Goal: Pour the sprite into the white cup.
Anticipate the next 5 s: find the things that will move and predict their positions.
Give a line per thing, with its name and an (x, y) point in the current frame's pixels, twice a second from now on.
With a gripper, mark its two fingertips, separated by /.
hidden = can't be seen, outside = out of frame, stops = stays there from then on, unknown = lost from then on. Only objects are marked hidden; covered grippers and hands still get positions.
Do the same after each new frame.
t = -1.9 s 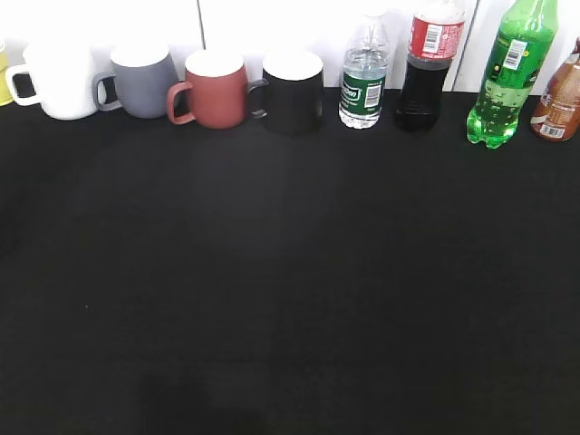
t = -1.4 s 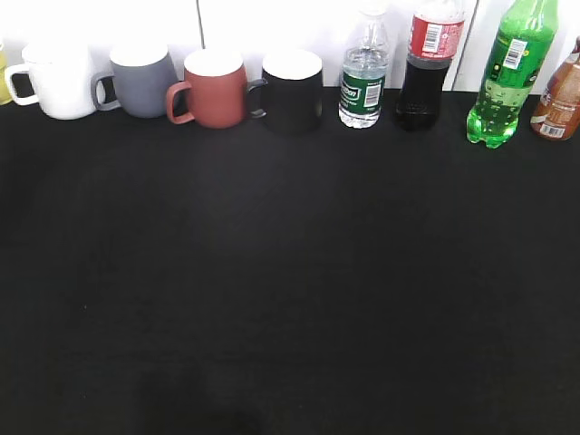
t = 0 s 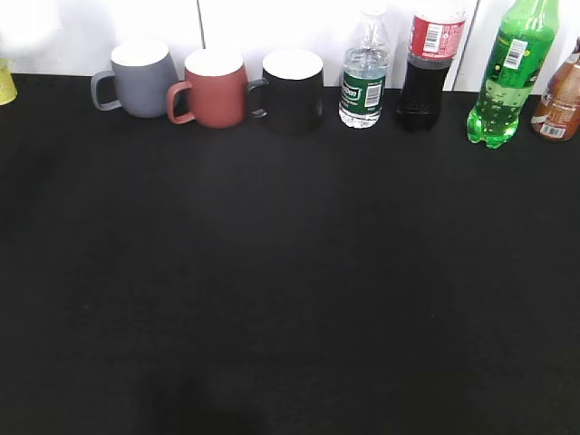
white mug: (22, 18) (129, 74) (275, 163) (275, 161) (275, 160) (252, 173) (235, 194) (235, 195) (235, 185) (236, 175) (218, 153)
green sprite bottle: (513, 67) (513, 67) (513, 67) (513, 67) (538, 58) (387, 76) (355, 94) (353, 98) (352, 90) (350, 82) (363, 65)
robot's left gripper: outside (135, 20)/(139, 21) (235, 114)/(239, 115) (235, 112)/(239, 113) (236, 111)/(239, 112) (216, 137)/(220, 139) (200, 141)/(203, 144) (201, 146)/(204, 148) (202, 146)/(205, 148) (202, 146)/(205, 148) (188, 101)/(191, 103)
robot's right gripper: outside outside (507, 110)/(556, 109) (473, 92)/(522, 96) (503, 69)/(537, 69) (400, 146)/(420, 111) (405, 99)/(412, 60) (403, 90)/(405, 52) (404, 91)/(404, 54) (404, 87)/(404, 50) (394, 78)/(413, 41)

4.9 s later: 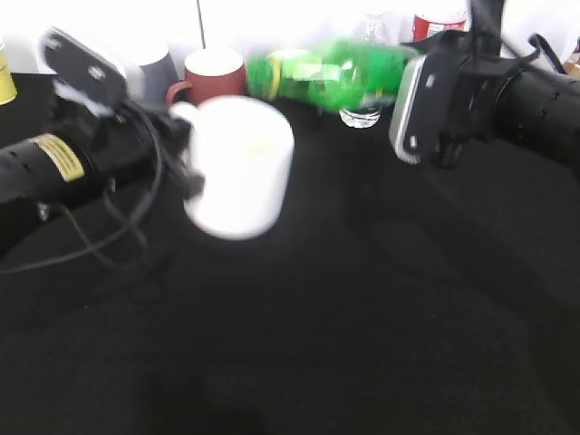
white mug: (237, 167) (121, 89) (9, 80) (50, 80) (56, 79) stops
green sprite bottle: (349, 75) (428, 21) (448, 18) (454, 16) (488, 27) (538, 56) (498, 63) stops
robot's left gripper: (197, 117)/(201, 118) (29, 42)/(33, 42) outside (10, 69)/(13, 68) outside/(15, 96) (52, 55)/(82, 58) (67, 70)/(96, 73) (43, 136)/(84, 142) outside outside outside
robot's right gripper: (399, 87)/(409, 49) (388, 40)/(420, 24) (406, 29)/(440, 20) (414, 26)/(448, 19) (433, 24)/(468, 21) (488, 81)/(517, 82) (461, 83)/(507, 81) (525, 93)/outside outside outside outside

